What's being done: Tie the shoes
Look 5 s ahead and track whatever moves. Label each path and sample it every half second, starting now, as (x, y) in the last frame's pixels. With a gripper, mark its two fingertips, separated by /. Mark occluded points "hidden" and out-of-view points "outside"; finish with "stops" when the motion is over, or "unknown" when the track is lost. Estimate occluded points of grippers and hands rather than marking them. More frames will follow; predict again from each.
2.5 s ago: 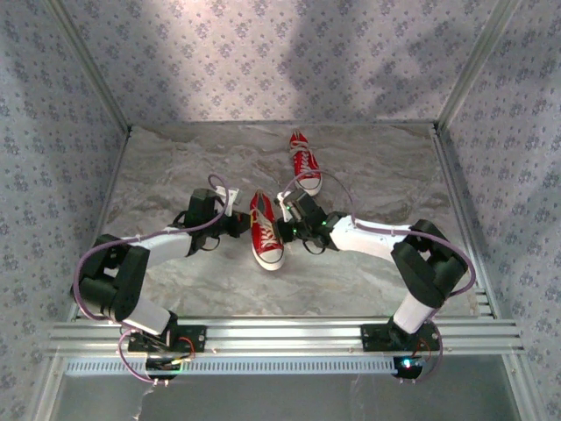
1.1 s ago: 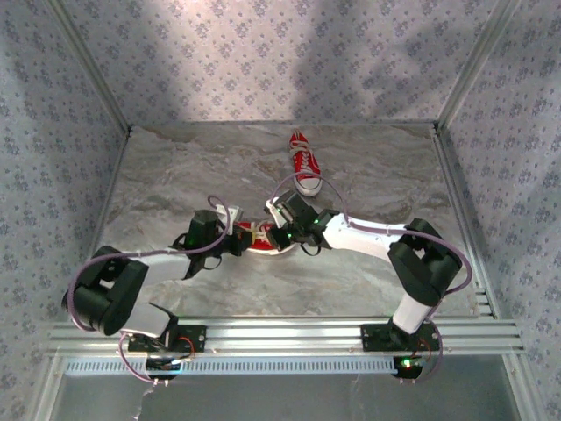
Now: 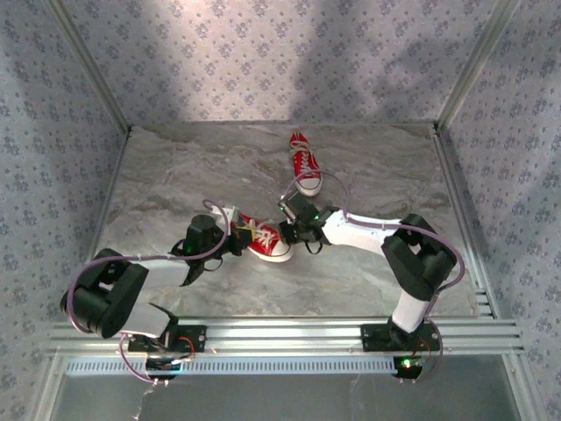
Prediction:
robot's right gripper: (284, 234)/(291, 232) (275, 254)/(281, 252) (262, 224)/(272, 222) (274, 221)/(280, 220) (277, 244)/(281, 244) (276, 249)/(279, 248) (275, 234)/(284, 233) (257, 211)/(265, 211) (256, 212)/(262, 212) stops

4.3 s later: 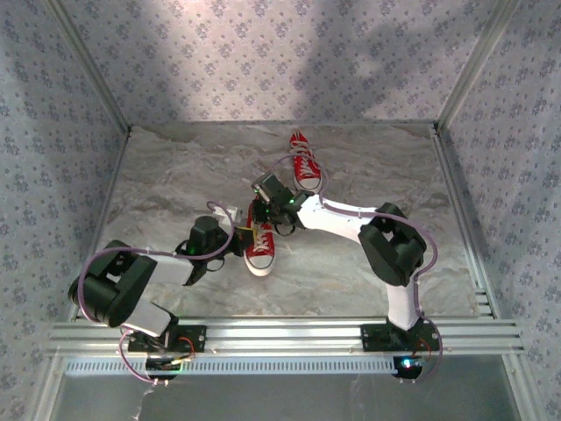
robot's right gripper: (256, 213)/(262, 213) (259, 214)/(261, 214) (263, 209)/(263, 209) (270, 204)/(270, 204) (280, 205)/(280, 205) (284, 205)/(284, 205) (273, 223)/(282, 223) (256, 234)/(265, 235) (257, 234)/(265, 234) (257, 233)/(259, 233) (265, 234)/(266, 234)

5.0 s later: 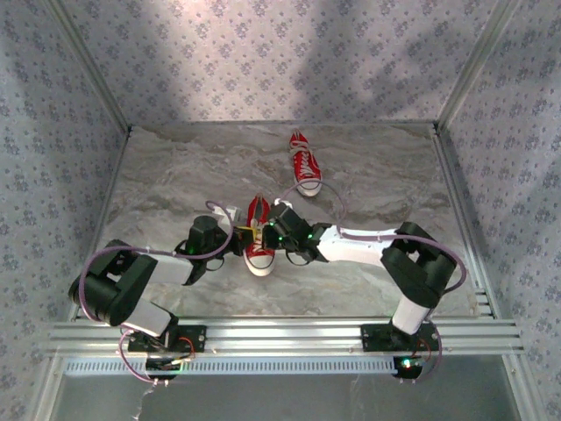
robot's right gripper: (266, 234)/(266, 234) (268, 236)/(275, 235) (262, 234)/(272, 233) (268, 234)/(268, 234) (273, 233)/(273, 233) (270, 232)/(278, 228) (271, 230)/(278, 225) (277, 237)/(282, 224) (273, 236)/(274, 224) (265, 231)/(265, 220) (267, 225)/(267, 225)

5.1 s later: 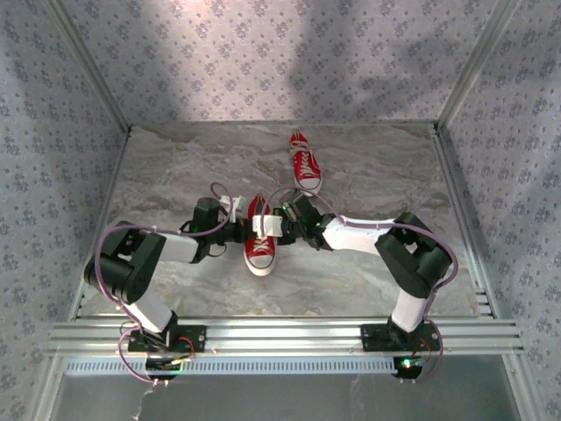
robot's left gripper: (261, 226)/(261, 226) (257, 224)/(257, 224) (252, 225)/(252, 225) (249, 222)/(249, 222) (247, 217)/(247, 217) (245, 215)/(245, 215) (244, 214)/(244, 214) (245, 204)/(245, 204) stops
robot's right gripper: (267, 225)/(267, 224) (271, 219)/(271, 219) (274, 223)/(274, 223) (275, 223)/(275, 223) (276, 228)/(276, 228) (278, 231)/(278, 230) (276, 232)/(276, 232) (275, 227)/(275, 227) (273, 233)/(273, 232) (274, 234)/(274, 234) (276, 238)/(276, 237)

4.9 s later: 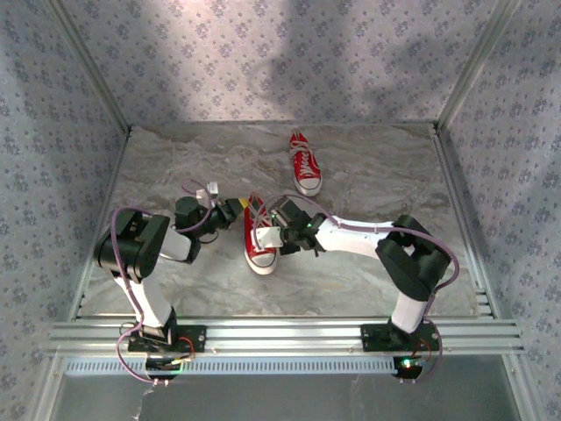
red sneaker with white laces: (259, 235) (259, 235) (259, 235) (259, 235) (259, 235) (259, 235) (265, 191) (270, 169) stops
robot's left gripper: (246, 202)/(246, 202) (246, 202)/(247, 202) (250, 205)/(262, 204) (235, 217)/(256, 217) (241, 202)/(258, 201) (248, 207)/(248, 207) (256, 156)/(256, 156) (257, 139)/(278, 136) (229, 137)/(259, 136) (170, 215)/(202, 216) (170, 210)/(199, 211)
robot's right gripper: (276, 237)/(275, 237) (275, 238)/(274, 235) (280, 222)/(287, 205) (307, 211)/(329, 203) (327, 223)/(350, 218) (338, 226)/(361, 222) (341, 230)/(364, 227) (345, 232)/(377, 230) (387, 210)/(420, 220) (381, 209)/(412, 212) (371, 204)/(401, 204)

